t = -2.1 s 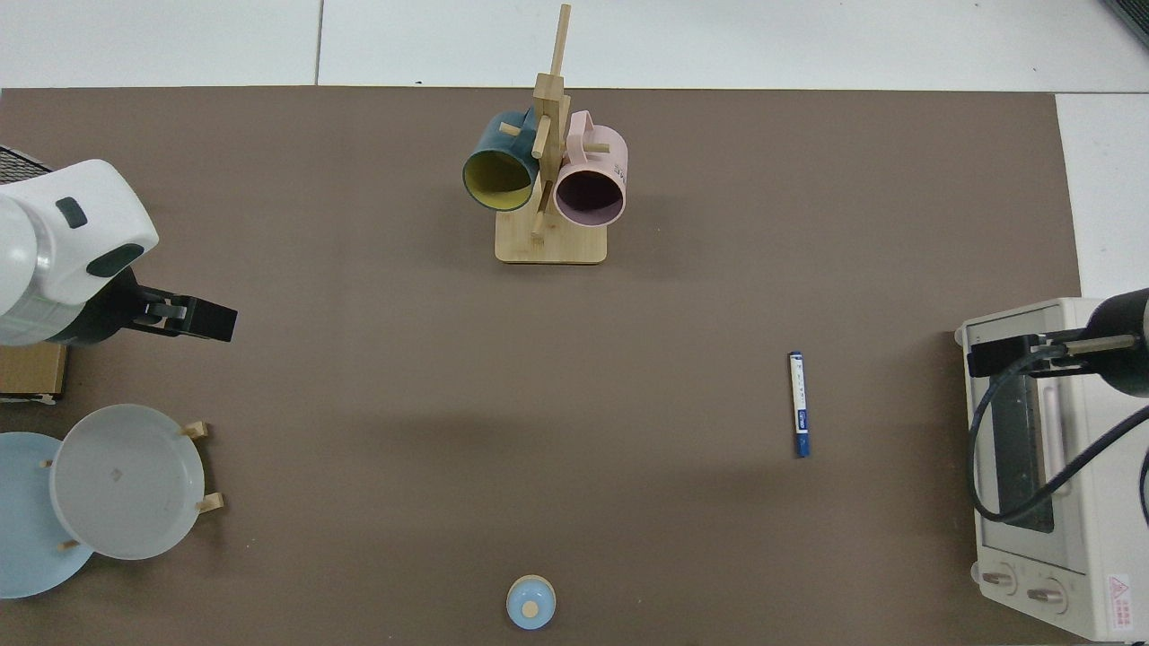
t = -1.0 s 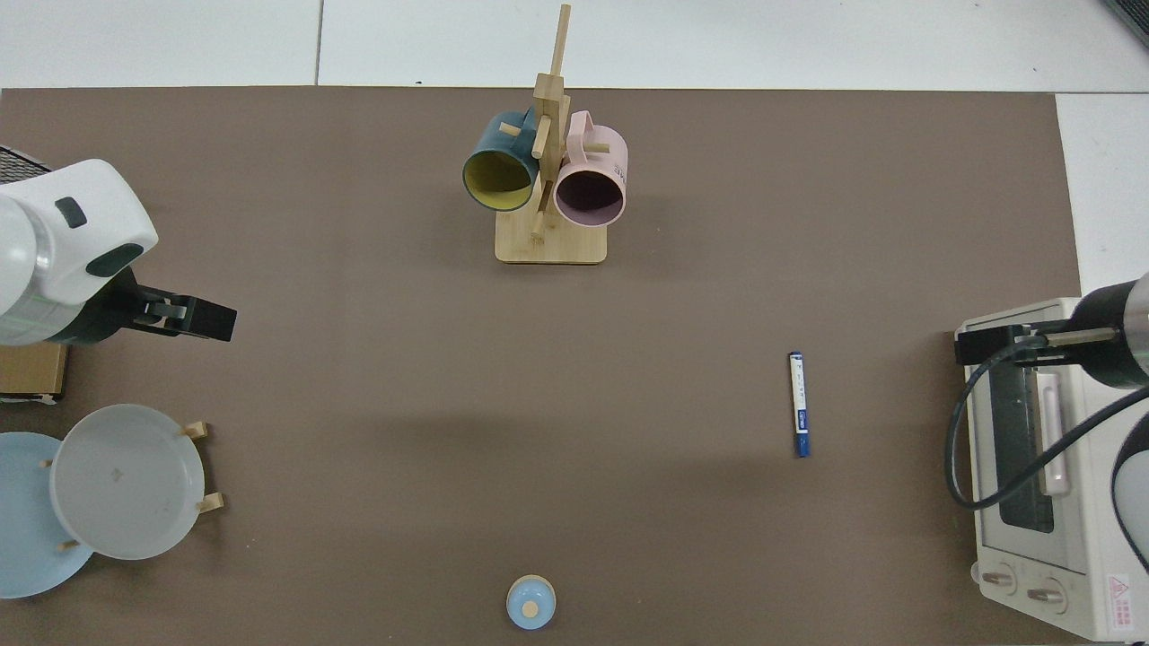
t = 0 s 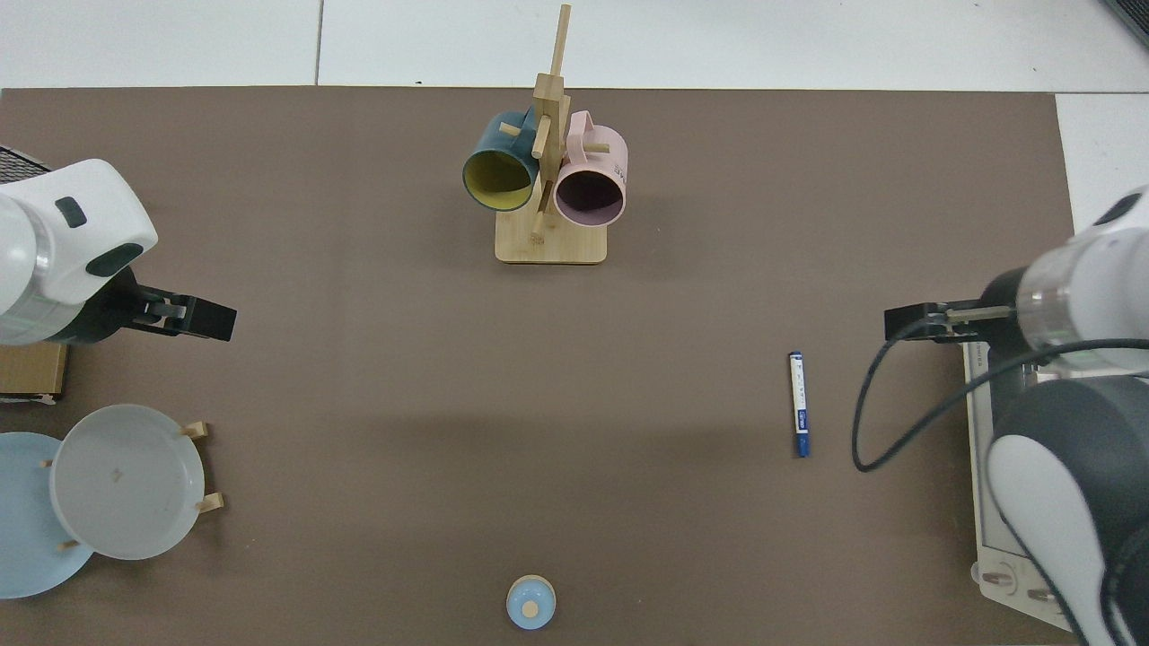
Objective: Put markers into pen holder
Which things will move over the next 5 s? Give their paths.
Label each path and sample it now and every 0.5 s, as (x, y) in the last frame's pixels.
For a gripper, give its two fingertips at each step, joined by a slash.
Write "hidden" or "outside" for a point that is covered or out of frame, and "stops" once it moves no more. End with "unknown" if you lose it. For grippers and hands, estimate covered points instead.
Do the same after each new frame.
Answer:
blue and white marker: (799, 404) (799, 404) (799, 404) (799, 404) (799, 404) (799, 404) (795, 402) (773, 391) (583, 400) (521, 377) (461, 364)
robot's left gripper: (225, 329)/(133, 315) (225, 329)/(132, 315) (226, 329)/(134, 315) (226, 329)/(134, 315) (226, 329)/(134, 315) (226, 329)/(134, 315) (226, 329)/(134, 315) (228, 335)/(142, 304) (256, 344)/(200, 279) (329, 361)/(310, 278) (346, 404)/(348, 316)
robot's right gripper: (981, 329)/(891, 330) (869, 323)/(796, 325) (851, 362)/(786, 365) (834, 360)/(772, 362) (822, 361)/(774, 363) (802, 362)/(791, 362) (799, 358)/(788, 358) (736, 344)/(725, 339) (612, 363)/(602, 354) (556, 351)/(549, 339) (505, 355)/(500, 341)

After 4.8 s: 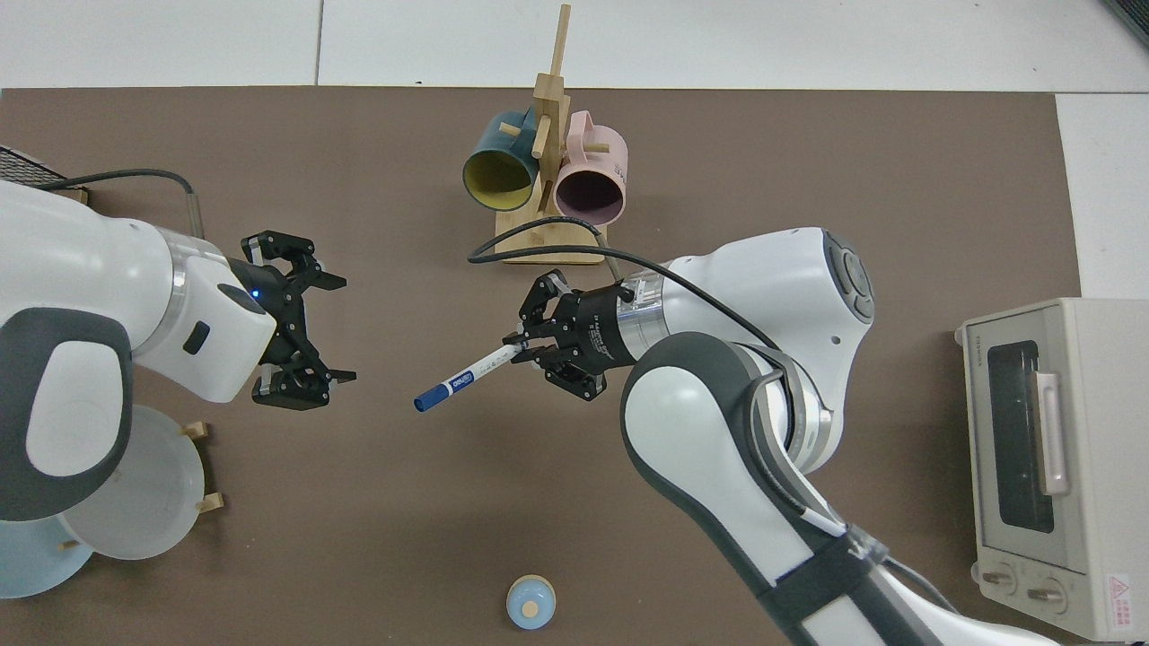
blue and white marker: (470, 373) (448, 353) (401, 357) (399, 350) (397, 350) (395, 354) (390, 359) (350, 364) (263, 358) (135, 347) hidden
robot's left gripper: (349, 374)/(339, 288) (321, 459)/(319, 358) (349, 485)/(331, 382) (353, 466)/(339, 367) (376, 429)/(363, 336) (372, 390)/(367, 353) (366, 374)/(363, 357) (318, 380)/(314, 364) (172, 373)/(168, 357) (3, 357)/(0, 340) outside
robot's right gripper: (514, 357)/(509, 344) (492, 351)/(489, 336) (454, 357)/(452, 343) (452, 353)/(449, 338) (449, 353)/(447, 338) (445, 359)/(442, 344) (442, 361)/(440, 345) (455, 385)/(443, 316) (554, 362)/(514, 294) (754, 306)/(683, 271) (948, 270)/(863, 268)

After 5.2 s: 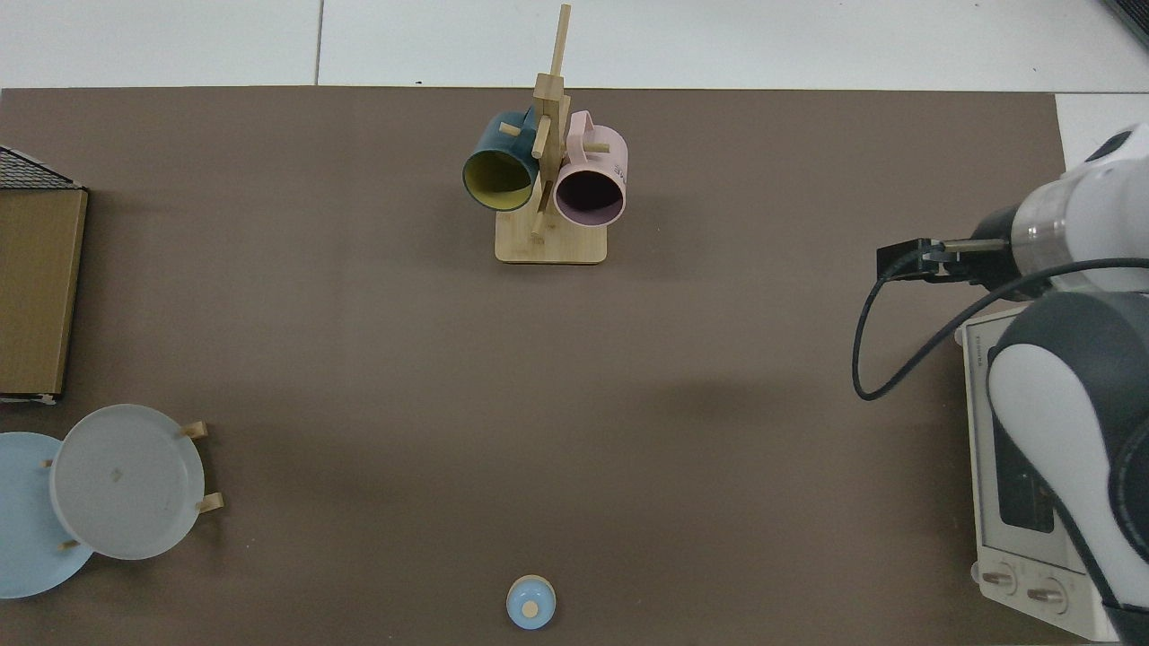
robot's left gripper: outside outside outside outside outside outside outside (64, 363)/(29, 285) (228, 354)/(153, 321) (243, 353)/(160, 328) (260, 387)/(167, 365)
robot's right gripper: (1007, 293)/(919, 288) (1056, 314)/(960, 309) (1071, 315)/(976, 310) stops

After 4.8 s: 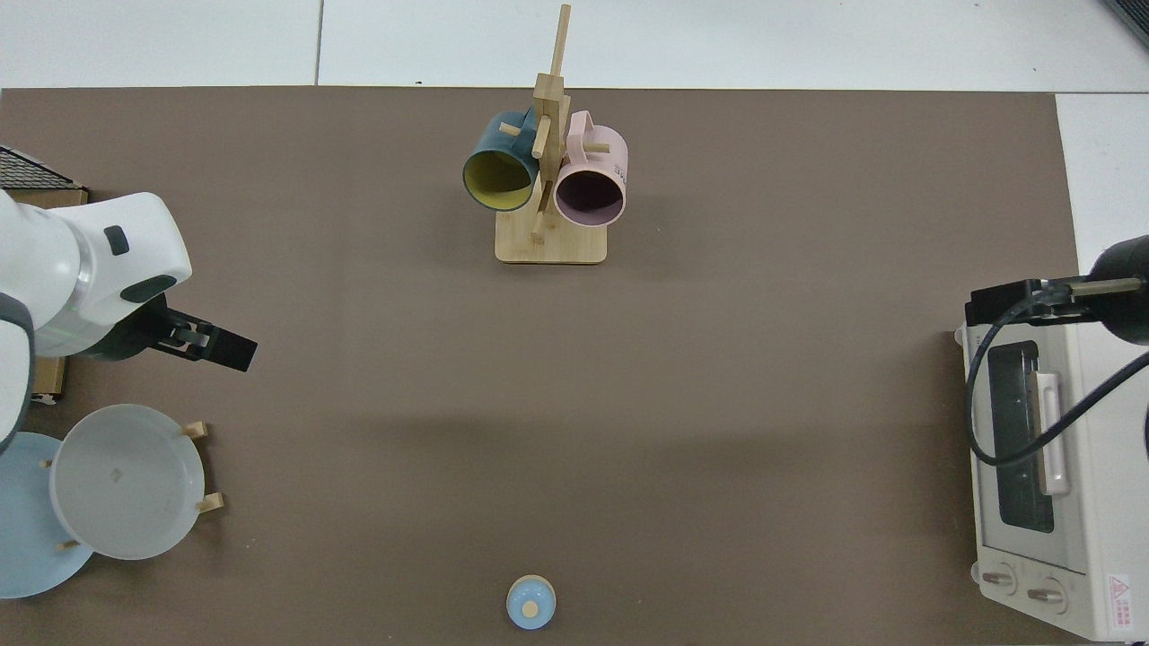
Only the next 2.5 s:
robot's left gripper: (255, 383)/(165, 360) (254, 383)/(160, 361) (216, 364)/(121, 347) (202, 353)/(110, 340) (215, 328)/(123, 317) (218, 327)/(128, 309)

